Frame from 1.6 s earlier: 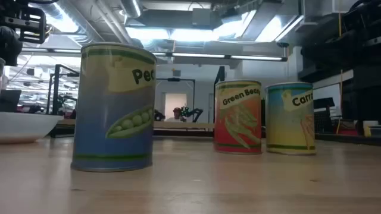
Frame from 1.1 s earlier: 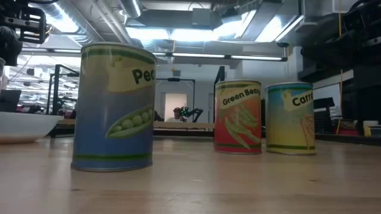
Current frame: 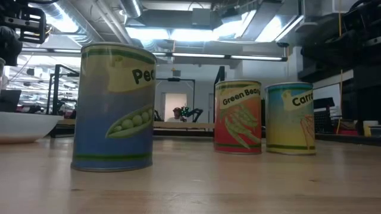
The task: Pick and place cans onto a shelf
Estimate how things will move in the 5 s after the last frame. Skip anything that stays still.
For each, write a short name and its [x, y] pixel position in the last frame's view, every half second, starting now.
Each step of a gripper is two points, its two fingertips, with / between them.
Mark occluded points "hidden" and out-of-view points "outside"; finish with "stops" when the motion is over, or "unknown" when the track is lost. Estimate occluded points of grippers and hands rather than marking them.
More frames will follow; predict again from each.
robot's left gripper: outside outside [94, 41]/[93, 40] [94, 36]/[92, 35] [95, 14]/[94, 12] [97, 11]/[92, 3] [99, 14]/[91, 1] [100, 16]/[93, 2] [107, 18]/[101, 4] [117, 1]/outside [130, 3]/outside

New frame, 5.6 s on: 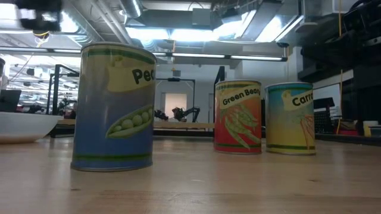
green pears can: [1, 83] [1, 83] hidden hidden hidden hidden [36, 82] [69, 71] [125, 51] hidden hidden
robot's left gripper: [39, 9]/outside outside outside outside outside outside [20, 63]/[20, 63] [67, 64]/[67, 64] [119, 38]/[119, 38] [131, 34]/[131, 34] [116, 67]/[116, 67]

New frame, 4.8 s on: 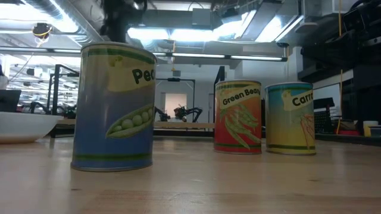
robot's left gripper: [123, 55]/[123, 55] [113, 79]/[113, 79] [112, 87]/[112, 87] [113, 88]/[114, 88] [114, 88]/[115, 88] [115, 88]/[117, 88] [117, 89]/[119, 88] [125, 89]/[127, 88] [137, 87]/[139, 86] [152, 75]/[154, 72] [131, 48]/[133, 42]

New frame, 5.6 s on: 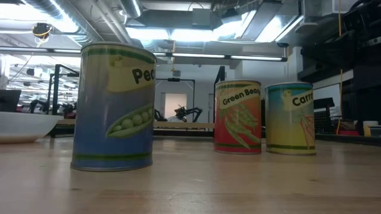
robot's left gripper: outside outside outside outside outside outside outside outside outside outside [115, 48]/[115, 48]

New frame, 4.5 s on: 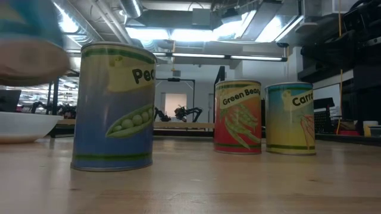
robot's left gripper: outside [115, 48]/[115, 48] [127, 66]/[127, 66] [124, 71]/[124, 71] [108, 82]/[108, 82] [104, 85]/[104, 85] [104, 84]/[105, 86] [106, 83]/[108, 84] [127, 48]/[129, 47] [85, 2]/outside outside

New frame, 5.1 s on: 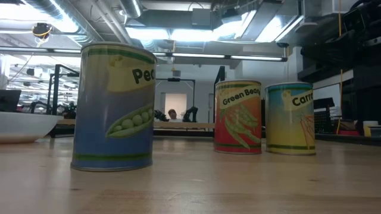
robot's left gripper: outside outside outside outside outside outside outside outside [151, 35]/[151, 35] [144, 59]/[144, 59] [148, 81]/[148, 81]

